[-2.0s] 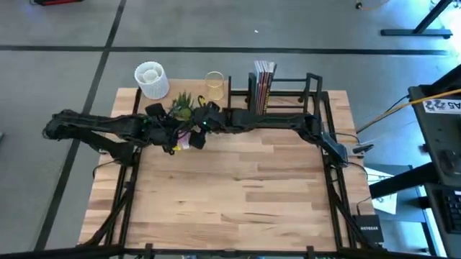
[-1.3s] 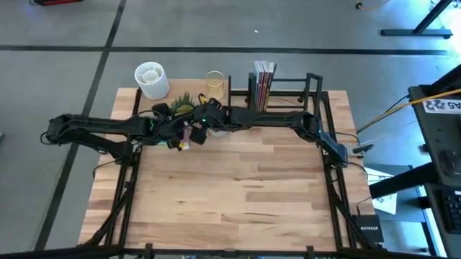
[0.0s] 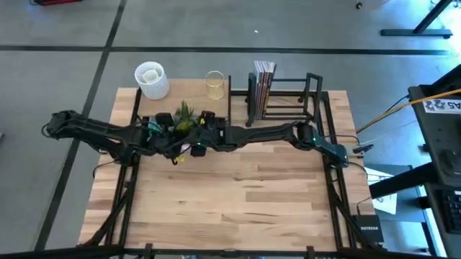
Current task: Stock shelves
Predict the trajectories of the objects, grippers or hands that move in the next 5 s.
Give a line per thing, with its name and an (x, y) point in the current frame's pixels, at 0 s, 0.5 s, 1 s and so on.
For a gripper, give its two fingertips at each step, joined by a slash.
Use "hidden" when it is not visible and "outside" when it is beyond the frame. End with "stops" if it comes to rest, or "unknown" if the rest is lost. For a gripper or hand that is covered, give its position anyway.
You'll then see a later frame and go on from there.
succulent plant in dark pot: (184, 121) (184, 110) (183, 100) (186, 98) (190, 97) stops
left gripper: (192, 133)/(179, 123) (191, 123)/(176, 114) (190, 112)/(176, 104) (191, 110)/(177, 101) (192, 109)/(178, 99) (194, 109)/(181, 99) (195, 109)/(183, 98) (196, 109)/(186, 99) (196, 109)/(187, 100) (196, 109)/(186, 98) (196, 109)/(185, 92)
right gripper: (180, 135)/(187, 123) (177, 126)/(186, 114) (177, 116)/(187, 105) (179, 114)/(188, 104) (181, 113)/(190, 103) (184, 116)/(192, 106) (187, 119)/(194, 108) stops

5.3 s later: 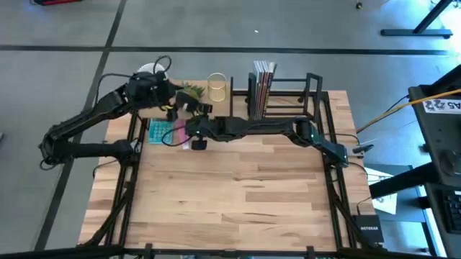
left gripper: (196, 109)/(184, 89) (196, 109)/(187, 93) (190, 110)/(185, 93) (183, 110)/(176, 97) (177, 115)/(172, 101) (176, 117)/(173, 102) (176, 119)/(174, 103) (167, 124)/(166, 109) (158, 129)/(157, 114) (149, 135)/(148, 120) (155, 135)/(154, 123)
right gripper: (188, 118)/(194, 107) (184, 117)/(191, 107) (180, 116)/(189, 105) (175, 118)/(185, 106) (174, 119)/(184, 109) (182, 124)/(189, 113) (189, 129)/(194, 117) (219, 128)/(222, 115) (249, 126)/(251, 114) (279, 124)/(279, 113) (266, 130)/(269, 124)

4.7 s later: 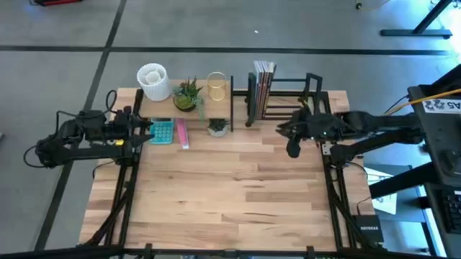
black book The Outsiders: (269, 89) (269, 89) (269, 89) (272, 90) (277, 91) (281, 90) (283, 88) (285, 87) (272, 143) (285, 176) (276, 196)
left gripper: (154, 136)/(153, 123) (156, 135)/(155, 123) (163, 128)/(160, 116) (166, 125)/(162, 113) (166, 125)/(163, 113) (166, 125)/(163, 113) (166, 125)/(163, 113) (166, 125)/(163, 113) (166, 125)/(163, 113) (169, 130)/(171, 119) (169, 132)/(171, 119)
right gripper: (275, 131)/(277, 125) (260, 129)/(264, 124) (264, 115)/(267, 108) (266, 103)/(274, 100) (270, 99)/(277, 97) (273, 99)/(280, 97) (276, 100)/(282, 97) (280, 101)/(285, 98) (272, 142)/(275, 139) (274, 170)/(278, 168) (264, 188)/(267, 184)

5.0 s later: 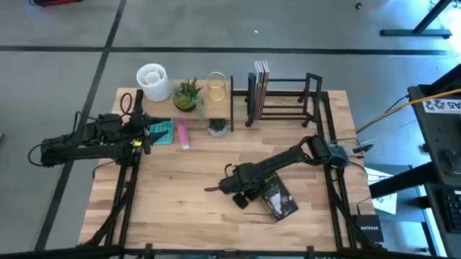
black book The Outsiders: (276, 196) (267, 183) (258, 170) (272, 178) (286, 189) (292, 195) (297, 199) stops
right gripper: (264, 188)/(267, 184) (258, 179)/(261, 176) (253, 170)/(255, 167) (266, 180)/(269, 177) (276, 184)/(279, 179) (274, 172)/(276, 164) (271, 158)/(273, 147) (266, 129)/(271, 122) (262, 100)/(269, 97) (261, 96)/(269, 93) (261, 95)/(269, 93)

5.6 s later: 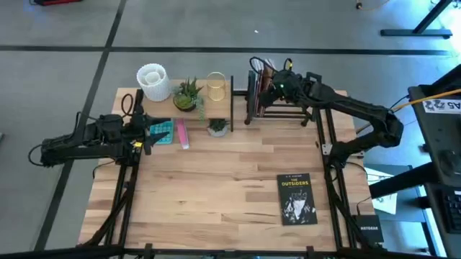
illustrated Acadia notebook: (266, 89) (266, 89) (269, 89) (270, 88) (272, 88) (282, 90) (282, 143) (272, 160) (262, 176) (259, 186) (260, 192)
right gripper: (261, 94)/(270, 92) (263, 92)/(271, 91) (265, 92)/(271, 90) (268, 90)/(273, 89) (270, 89)/(274, 87) (279, 92)/(282, 89) (277, 138)/(281, 135) (266, 158)/(268, 154) (254, 177)/(256, 174) (251, 188)/(252, 184) (253, 192)/(254, 189)

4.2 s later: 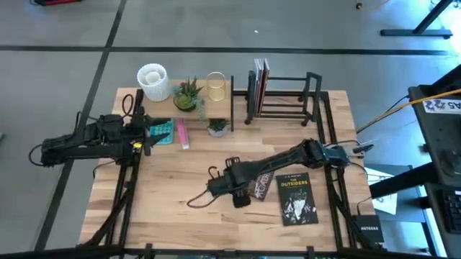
black book The Outsiders: (297, 199) (300, 202) (304, 205) (305, 205) (305, 205) (305, 205) (305, 205) (307, 206) stops
illustrated Acadia notebook: (258, 183) (259, 189) (260, 195) (245, 204) (247, 199) (258, 201) (264, 199) (270, 195) (275, 192) stops
right gripper: (249, 185)/(251, 181) (252, 189)/(253, 186) (254, 194)/(255, 190) (244, 205)/(246, 202) (245, 201)/(248, 197) (252, 202)/(254, 199) (256, 202)/(258, 198) (261, 201)/(263, 194) (262, 178)/(265, 169) (255, 125)/(260, 119) (256, 104)/(264, 101)

